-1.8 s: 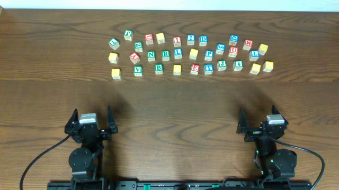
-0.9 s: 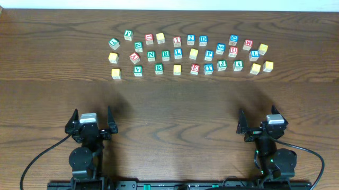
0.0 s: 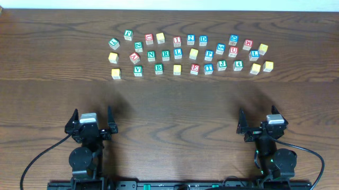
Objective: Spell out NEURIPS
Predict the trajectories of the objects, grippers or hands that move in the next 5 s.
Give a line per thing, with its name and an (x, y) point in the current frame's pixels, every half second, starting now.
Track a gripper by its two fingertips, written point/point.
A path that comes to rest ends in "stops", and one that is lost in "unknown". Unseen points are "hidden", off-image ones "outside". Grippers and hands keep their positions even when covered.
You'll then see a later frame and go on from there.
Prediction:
robot's left gripper: (78, 111)/(108, 107) (78, 111)/(108, 107) (78, 111)/(108, 107) (78, 111)/(108, 107) (78, 111)/(108, 107) (78, 111)/(108, 107) (77, 110)/(106, 105) (81, 109)/(109, 105) (83, 108)/(110, 104) (79, 100)/(108, 96) (74, 89)/(104, 85)
robot's right gripper: (241, 109)/(270, 106) (241, 109)/(270, 106) (241, 109)/(270, 106) (241, 109)/(270, 106) (241, 109)/(270, 106) (241, 109)/(270, 106) (241, 109)/(270, 106) (241, 109)/(270, 106) (243, 108)/(272, 106) (246, 105)/(277, 103) (246, 105)/(278, 103)

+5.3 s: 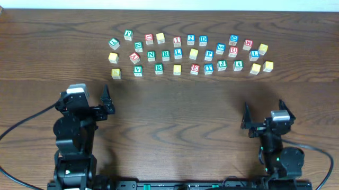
robot's left gripper: (74, 89)/(105, 85) (73, 81)/(104, 76) (78, 57)/(109, 54) (82, 48)/(111, 45) (83, 49)/(112, 45) (106, 33)/(132, 30) (131, 37)/(150, 34) (136, 45)/(153, 42) (141, 49)/(154, 47) (142, 50)/(155, 48) (144, 52)/(155, 51)
robot's right gripper: (246, 102)/(277, 99) (238, 77)/(267, 71) (235, 53)/(264, 48) (228, 47)/(253, 44) (226, 47)/(251, 45) (226, 48)/(251, 46) stops

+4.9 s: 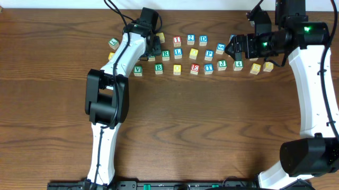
green N block: (151, 56) (151, 56) (151, 56) (147, 50) (145, 62) (153, 87) (162, 93) stops
robot's left gripper: (144, 52)/(155, 50) (145, 55)/(154, 54) (147, 55)/(153, 54) (144, 46)/(151, 45) (134, 59)/(141, 58) (147, 87)/(154, 87) (159, 92)/(165, 91) (160, 92)/(166, 91) (159, 92)/(165, 92) stops

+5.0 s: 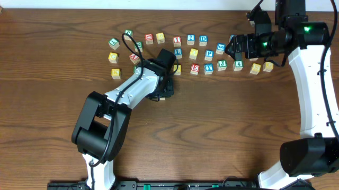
robot's left gripper: (158, 94)/(166, 93) (158, 93)/(166, 92) (158, 93)/(166, 92) (159, 93)/(166, 92) (158, 93)/(167, 92) (158, 94)/(167, 91) (159, 93)/(166, 92) (160, 92)/(166, 91) (158, 92)/(168, 91) (157, 92)/(169, 91) (157, 80)/(171, 80)

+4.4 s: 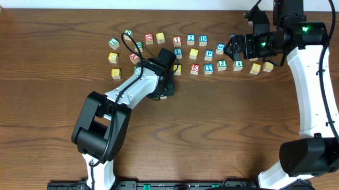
robot's left gripper: (157, 93)/(168, 91) (157, 83)/(171, 82) (145, 69)/(161, 69) (126, 56)/(144, 55) (123, 60)/(141, 59) (123, 60)/(141, 59) (122, 60)/(140, 58) (113, 56)/(132, 55) stops
robot's right gripper: (225, 50)/(249, 48) (225, 50)/(249, 48) (225, 50)/(249, 48) (225, 50)/(249, 48) (225, 51)/(249, 48) (224, 50)/(248, 47) (224, 48)/(248, 45) (220, 48)/(246, 48) (225, 45)/(251, 49) (222, 38)/(244, 42) (225, 40)/(241, 43)

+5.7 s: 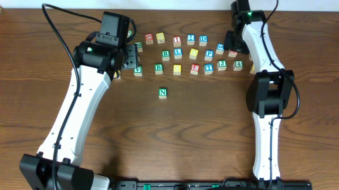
red U block: (233, 52) (235, 52) (235, 52) (234, 50) (227, 54) (195, 78) (184, 86) (177, 90) (174, 93) stops
robot's left gripper: (112, 56)/(131, 55) (112, 56)/(131, 55) (112, 56)/(131, 55) (112, 56)/(131, 55) (112, 55)/(131, 54) (95, 55)/(114, 51) stops
robot's right gripper: (230, 50)/(242, 52) (232, 51)/(243, 53) (233, 51)/(239, 52) (234, 53)/(238, 53) (226, 50)/(231, 51) (194, 76)/(198, 75) (174, 94)/(178, 93) (172, 93)/(176, 92) (172, 92)/(176, 92) (171, 94)/(175, 93) (170, 95)/(177, 94)

